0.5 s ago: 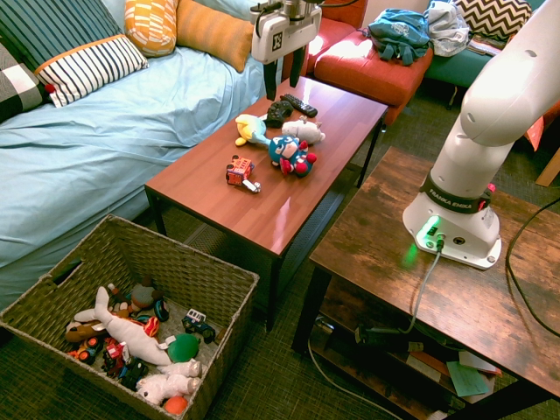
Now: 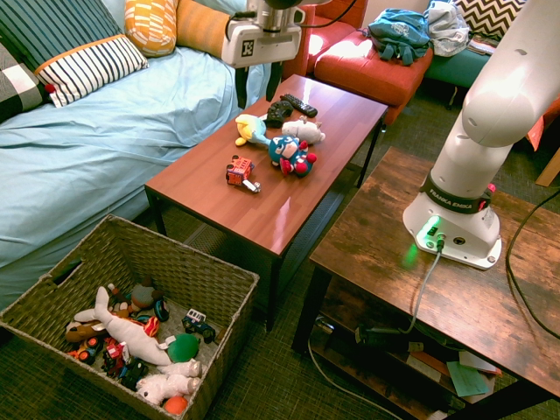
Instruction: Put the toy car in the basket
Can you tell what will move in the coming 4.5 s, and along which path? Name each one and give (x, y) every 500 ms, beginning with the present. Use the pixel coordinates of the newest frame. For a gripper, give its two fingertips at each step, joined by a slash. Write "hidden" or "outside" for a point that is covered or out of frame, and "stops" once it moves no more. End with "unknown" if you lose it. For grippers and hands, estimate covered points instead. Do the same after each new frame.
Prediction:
red toy fire truck: (241, 173) (241, 173) (241, 173) (241, 173) (240, 173) (240, 173) (239, 171) (202, 145) (130, 191) (168, 287)
robot gripper: (242, 108)/(270, 100) (236, 130)/(265, 124) (230, 151)/(259, 148) (225, 168)/(255, 168) (225, 169)/(253, 168) (225, 170)/(251, 167) (227, 166)/(245, 165) (188, 137)/(210, 135) (115, 186)/(137, 179) (96, 189)/(129, 176)

